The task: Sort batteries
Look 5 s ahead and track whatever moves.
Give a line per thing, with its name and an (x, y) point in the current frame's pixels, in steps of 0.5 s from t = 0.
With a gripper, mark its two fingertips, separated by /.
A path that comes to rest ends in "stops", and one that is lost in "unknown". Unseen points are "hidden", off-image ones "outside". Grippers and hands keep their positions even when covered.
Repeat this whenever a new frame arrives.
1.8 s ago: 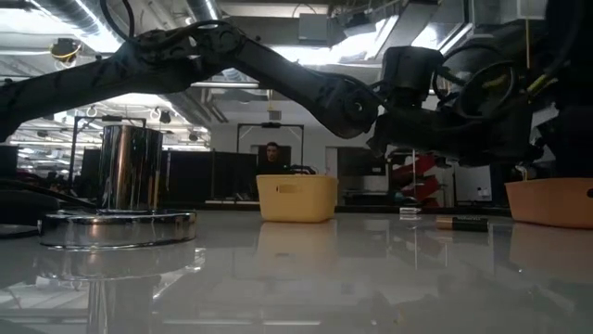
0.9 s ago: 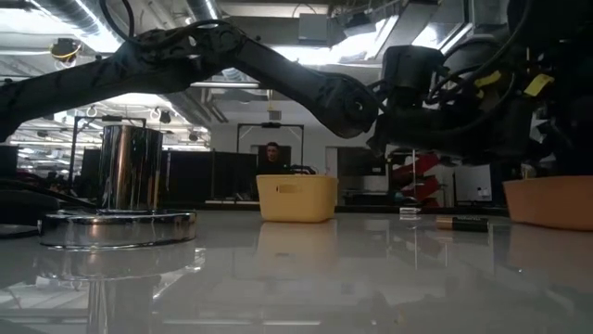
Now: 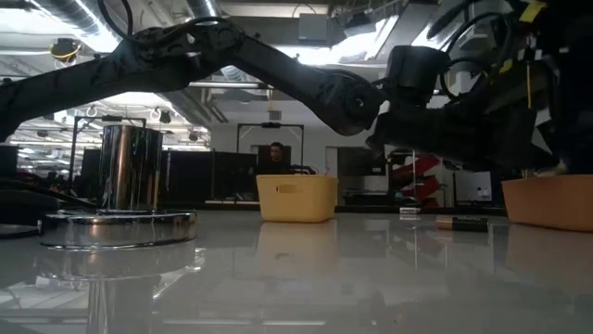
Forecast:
robot's left gripper: (554, 161)/(564, 160) (529, 114)/(545, 107) (441, 66)/(447, 52) (357, 30)/(357, 15) (240, 35)/(244, 34) (217, 128)/(220, 132) (241, 124)/(246, 124) (246, 119)/(251, 118) stops
robot's right gripper: (576, 112)/(571, 112) (559, 99)/(554, 98) (467, 75)/(466, 75) (425, 114)/(425, 114) (415, 175)/(414, 173) (410, 180)/(410, 179) (414, 194)/(415, 194) (412, 204)/(413, 203) (416, 205)/(417, 204) (419, 213)/(420, 212) (420, 215)/(423, 215)

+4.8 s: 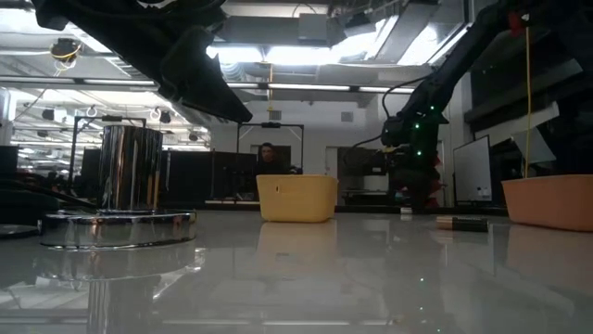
silver battery: (411, 211) (412, 211) (418, 207) (439, 191) (461, 175) (501, 158) (530, 171) hidden hidden hidden hidden
robot's left gripper: (245, 119)/(250, 119) (245, 119)/(250, 119) (245, 119)/(250, 119) (245, 119)/(250, 119) (246, 119)/(251, 119) (246, 119)/(251, 119) (275, 82)/(284, 73) (376, 66)/(384, 49) (504, 15)/outside (528, 64)/(546, 50) (522, 140)/(534, 137)
robot's right gripper: (421, 215)/(422, 214) (421, 215)/(423, 215) (424, 216)/(425, 216) (436, 196)/(437, 196) (473, 171)/(473, 172) (534, 143)/(533, 145) (574, 169)/(573, 170) (569, 172)/(565, 173) (587, 168)/(574, 171) (542, 128)/(534, 133) (488, 90)/(482, 101)

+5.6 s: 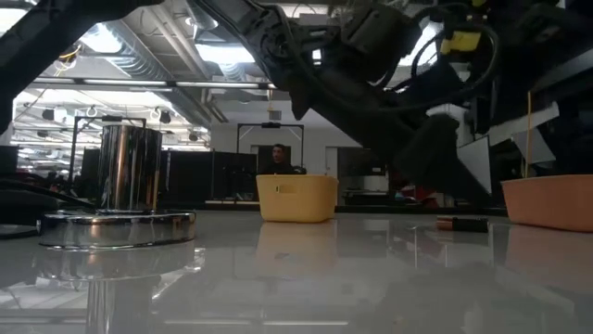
black and copper battery: (462, 224) (458, 224) (455, 224) (452, 223) (451, 220) (425, 179) (352, 162) hidden hidden hidden hidden
robot's left gripper: (486, 196)/(494, 199) (461, 215)/(467, 220) (443, 226)/(448, 231) (445, 232)/(449, 236) (447, 233)/(450, 235) (419, 185)/(421, 186) (337, 146)/(337, 146) (298, 172)/(299, 173) (294, 171)/(296, 172) (292, 115)/(293, 113) (272, 25)/(271, 17)
robot's right gripper: (504, 116)/(489, 127) (496, 122)/(478, 133) (503, 144)/(486, 152) (505, 162)/(490, 170) (505, 162)/(491, 170) (502, 162)/(488, 170) (496, 162)/(483, 169) (486, 158)/(476, 167) (490, 205)/(483, 208) (486, 231)/(480, 232) (483, 233)/(481, 233)

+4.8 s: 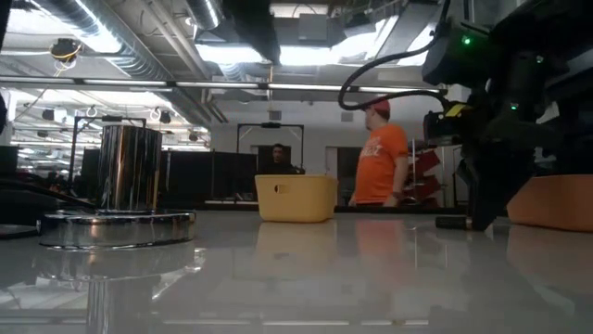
black and copper battery: (461, 223) (457, 222) (427, 204) (371, 174) (314, 143) hidden hidden hidden hidden hidden hidden
robot's left gripper: (281, 69)/(281, 63) outside (198, 84)/(198, 79) (191, 129)/(191, 125) (198, 120)/(198, 116) (201, 113)/(199, 110) (180, 71)/(177, 68) (159, 89)/(155, 86) (157, 94)/(154, 91) stops
robot's right gripper: (484, 232)/(479, 232) (480, 232)/(479, 232) (447, 210)/(447, 210) (369, 144)/(370, 145) (320, 133)/(321, 134) (308, 153)/(312, 157) (335, 90)/(337, 96) (426, 51)/(424, 62) (473, 59)/(466, 73) (466, 105)/(460, 116) (466, 106)/(460, 117)

